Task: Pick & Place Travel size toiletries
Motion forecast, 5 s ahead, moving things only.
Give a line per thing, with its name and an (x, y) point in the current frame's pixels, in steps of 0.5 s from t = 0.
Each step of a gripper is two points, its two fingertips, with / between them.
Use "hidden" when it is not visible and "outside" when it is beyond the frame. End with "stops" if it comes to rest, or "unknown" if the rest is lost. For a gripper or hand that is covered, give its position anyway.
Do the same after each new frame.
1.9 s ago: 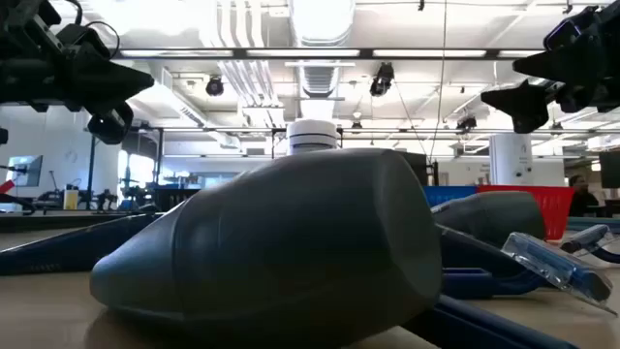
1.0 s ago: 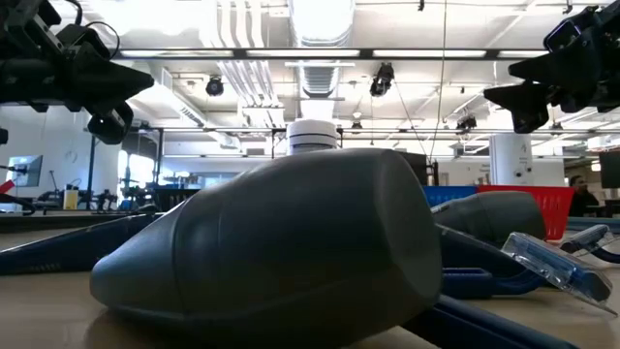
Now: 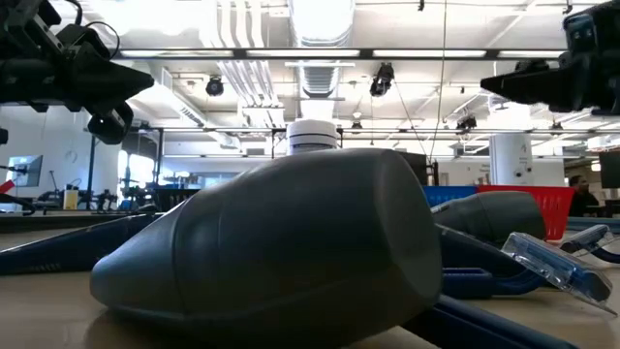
blue razor with clear cap: (608, 246) (608, 246) (608, 246) (608, 246) (608, 246) (608, 246) (608, 246) (608, 246) (608, 246) (606, 240) (544, 69)
robot's right gripper: (502, 86)/(482, 84) (512, 60)/(483, 89) (498, 46)/(492, 104) outside/(490, 27) (596, 56)/(618, 118) outside outside outside outside outside (521, 82)/(522, 82)

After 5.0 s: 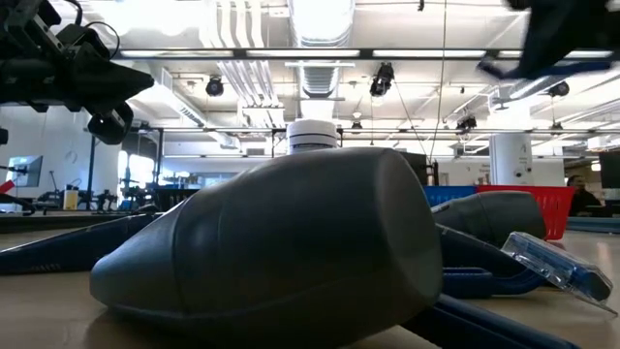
blue razor with clear cap: (544, 69) (517, 147) hidden hidden hidden hidden hidden hidden hidden hidden hidden
blue razor with clear cap: (523, 274) (523, 274) (523, 274) (523, 274) (523, 274) (523, 274) (523, 274) (523, 274) (523, 230) (522, 175) (521, 120)
dark blue razor: (465, 320) (465, 320) (465, 320) (465, 320) (465, 320) (465, 320) (465, 320) (465, 320) (462, 271) (458, 210) (454, 149)
robot's right gripper: (521, 82)/(522, 82) (487, 176)/(488, 177) (482, 179)/(499, 187) (482, 120)/(501, 141) (572, 61)/(554, 110) (566, 42)/(446, 111) (409, 242)/(380, 236) (421, 302)/(392, 287) (425, 331)/(414, 318) (420, 250)/(421, 250) (469, 170)/(469, 171)

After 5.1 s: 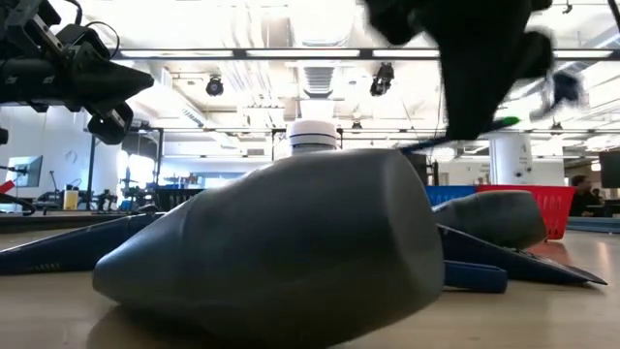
blue razor with clear cap: (521, 109) (508, 112) (502, 174) hidden hidden hidden hidden hidden hidden hidden hidden
dark blue razor: (453, 137) (484, 119) (492, 176) hidden hidden hidden hidden hidden hidden hidden hidden
robot's right gripper: (461, 134)/(462, 135) (489, 129)/(490, 130) (489, 182)/(492, 182) (480, 204)/(486, 205) (454, 187)/(481, 192) (417, 123)/(447, 137) (423, 96)/(454, 122) (406, 97)/(451, 145) (485, 35)/(523, 97) (488, 96)/(449, 156) (383, 207)/(360, 211)

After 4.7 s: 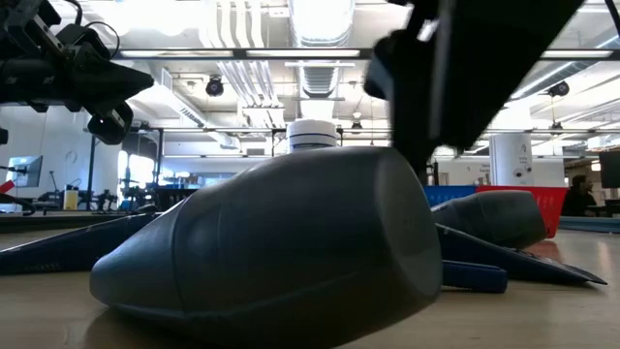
blue razor: (432, 271) (432, 271) (432, 271) (428, 271) (431, 181) (476, 84) (515, 102) (495, 126) (477, 136) (485, 159) hidden
robot's right gripper: (440, 138)/(401, 176) (374, 253)/(356, 242) (348, 291)/(343, 273) (334, 282)/(335, 273) (365, 194)/(365, 194) (464, 89)/(466, 90) (497, 116)/(499, 117) (488, 130)/(490, 131) (467, 142)/(469, 143) (478, 162)/(481, 163) (481, 188)/(484, 189)

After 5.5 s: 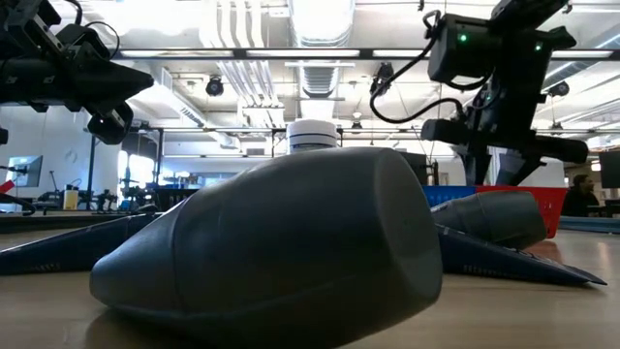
robot's right gripper: (473, 203)/(490, 206) (466, 193)/(502, 200) (451, 171)/(491, 182) (438, 153)/(474, 166) (410, 113)/(432, 136) (433, 130)/(439, 149) (511, 135)/(492, 154) (451, 195)/(437, 196) (438, 236)/(431, 230) (439, 262)/(429, 245) (450, 265)/(446, 253)

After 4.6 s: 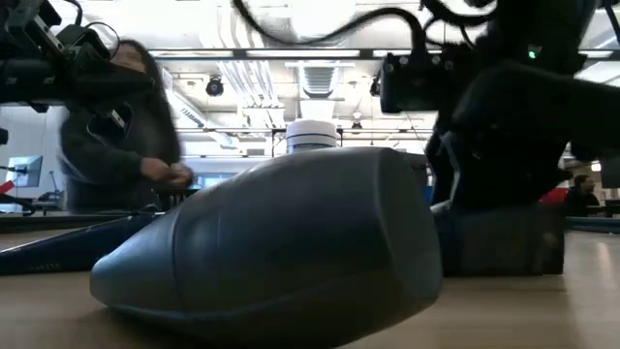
grey travel bottle: (482, 220) (481, 219) (469, 207) (442, 176) (426, 158) hidden hidden hidden hidden hidden hidden
grey travel bottle: (276, 248) (276, 248) (276, 248) (276, 248) (276, 248) (276, 248) (276, 248) (276, 248) (276, 248) (296, 223) (345, 159)
dark blue tube: (486, 242) (503, 259) (513, 269) stops
robot's right gripper: (450, 271)/(437, 252) (444, 259)/(441, 250) (442, 215)/(447, 220) (392, 143)/(420, 156) (384, 185)/(422, 200) (358, 158)/(403, 178) (383, 118)/(396, 157) (364, 124)/(376, 171) (303, 112)/(350, 199) (175, 213)/(301, 250) outside/(330, 322)

